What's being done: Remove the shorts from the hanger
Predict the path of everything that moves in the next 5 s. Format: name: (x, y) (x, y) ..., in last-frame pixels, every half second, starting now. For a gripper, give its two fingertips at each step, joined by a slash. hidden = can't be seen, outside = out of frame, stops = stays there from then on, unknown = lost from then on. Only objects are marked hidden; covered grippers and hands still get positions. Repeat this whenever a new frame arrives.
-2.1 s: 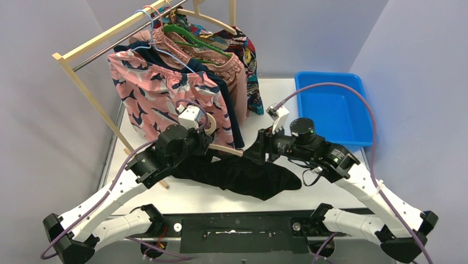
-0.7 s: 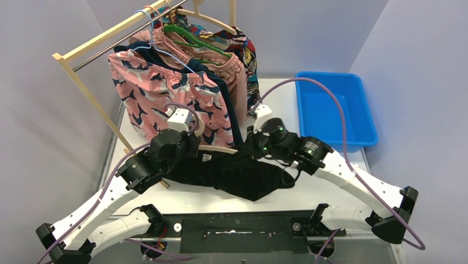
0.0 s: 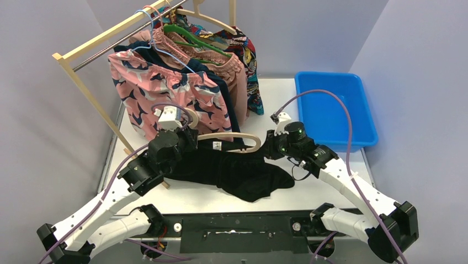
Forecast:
black shorts: (229, 168) (227, 175) (226, 176) (225, 176) (222, 177) stops
beige plastic hanger: (205, 142) (208, 146) (209, 147) (209, 147) (210, 151) (215, 139) (203, 116) (166, 96) (146, 65) (136, 75) (133, 76)
robot's left gripper: (193, 129)/(195, 129) (195, 129)/(197, 129) (194, 132)/(196, 132) (195, 133)/(197, 133) (183, 146)/(200, 145) (170, 148)/(185, 144) (157, 153)/(171, 147) (166, 157)/(179, 152) (174, 158)/(188, 154) (179, 159)/(193, 156) (174, 157)/(190, 154)
robot's right gripper: (261, 149)/(262, 149) (256, 152)/(265, 143) (262, 149)/(270, 140) (252, 152)/(253, 151) (256, 156)/(256, 155) (262, 150)/(263, 149) (262, 132)/(263, 131) (224, 113)/(225, 112) (202, 91)/(202, 90) (188, 98)/(193, 92) (211, 133)/(224, 118)

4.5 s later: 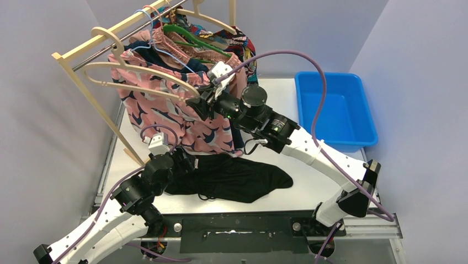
black shorts: (221, 177) (221, 177) (221, 177) (221, 177) (221, 177) (223, 186) (253, 173) (280, 164) (271, 177) (265, 174) (265, 170)
robot's left gripper: (179, 159)/(193, 156) (173, 157)/(189, 154) (163, 150)/(183, 147) (153, 147)/(172, 141) (154, 144)/(173, 138) (154, 144)/(172, 139) (154, 144)/(172, 139) (154, 144)/(172, 139) stops
robot's right gripper: (188, 99)/(194, 92) (213, 136)/(226, 121) (214, 182)/(219, 165) (198, 176)/(201, 157) (200, 170)/(202, 164) (211, 178)/(211, 176) (246, 158)/(248, 157) (275, 142)/(277, 142) (262, 173)/(282, 175) (256, 175)/(272, 176) (256, 168)/(258, 168)

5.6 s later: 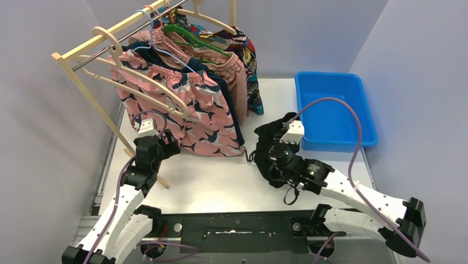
black shorts: (277, 151) (308, 121) (339, 90) (326, 105) (360, 66) (319, 104) (312, 105) (305, 106) (301, 107) stops
blue plastic bin: (335, 111) (335, 111) (335, 111) (335, 111) (335, 111) (335, 111) (328, 111) (321, 112) (317, 112) stops
robot's right gripper: (274, 144)/(278, 144) (302, 105)/(306, 106) (337, 80)/(340, 82) (322, 97)/(325, 98) (357, 56)/(361, 58) (306, 101)/(309, 102) (293, 109)/(296, 110) (294, 92)/(300, 93) (289, 98)/(303, 102) (299, 93)/(305, 96) (295, 104)/(308, 110)

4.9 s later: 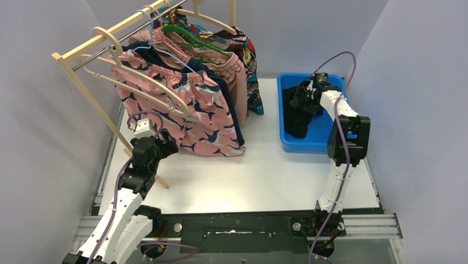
robot's right gripper: (292, 108)/(302, 113) (296, 90)/(311, 96) (292, 99)/(299, 108) (240, 113)/(250, 109) (217, 100)/(227, 94) (201, 116)/(207, 110) (202, 102)/(212, 94) (198, 96)/(199, 94) (187, 89)/(188, 88) stops

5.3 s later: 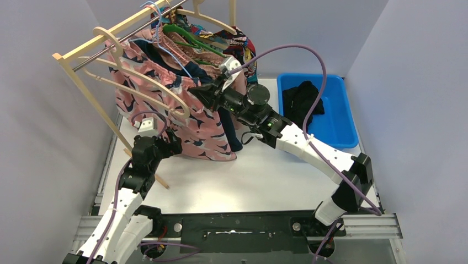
pink shark-print shorts: (170, 105) (182, 117) (197, 131) (213, 150) (241, 150) (258, 150) (253, 164) (249, 178) (242, 181) (236, 182) (231, 182)
light blue wire hanger: (159, 49) (173, 68) (188, 91) (214, 122) (248, 115) (267, 107) (243, 127) (218, 149) (204, 156) (200, 158) (198, 160)
robot's left gripper: (160, 141)/(179, 138) (161, 141)/(179, 138) (162, 140)/(180, 138) (164, 140)/(181, 139) (163, 139)/(180, 138) (164, 139)/(181, 138) (175, 137)/(189, 140) (192, 141)/(205, 148) (194, 141)/(204, 147) (195, 142)/(202, 146) (196, 144)/(196, 144)
robot's right gripper: (192, 88)/(192, 87) (203, 98)/(203, 98) (223, 120)/(223, 120) (248, 152)/(249, 152) (285, 146)/(285, 146) (301, 143)/(301, 142) (262, 177)/(262, 176) (246, 172)/(246, 172) (239, 176)/(240, 175) (237, 179)/(237, 179) (235, 177)/(239, 170)

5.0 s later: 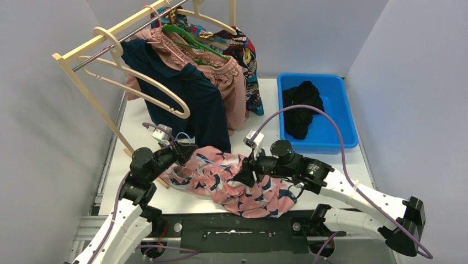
light blue wire hanger: (197, 160) (197, 160) (196, 159) (195, 159) (195, 160) (195, 160) (194, 159) (189, 158) (190, 157) (188, 157) (184, 157)
robot's left gripper: (196, 144)/(196, 144) (193, 144)/(193, 144) (192, 143)/(192, 143) (191, 143)/(191, 143) (191, 144)/(191, 144) (190, 144)/(190, 144) (189, 144)/(189, 144) (181, 141)/(181, 141) (183, 141)/(183, 141) (187, 141)/(187, 142) (172, 138)/(173, 138)
robot's right gripper: (234, 176)/(240, 168) (229, 170)/(232, 166) (228, 171)/(233, 166) (233, 164)/(234, 163) (233, 163)/(233, 163) (227, 168)/(234, 161) (235, 163)/(235, 163) (249, 160)/(250, 159) (248, 163)/(248, 162) (237, 165)/(238, 165) (243, 170)/(244, 170)

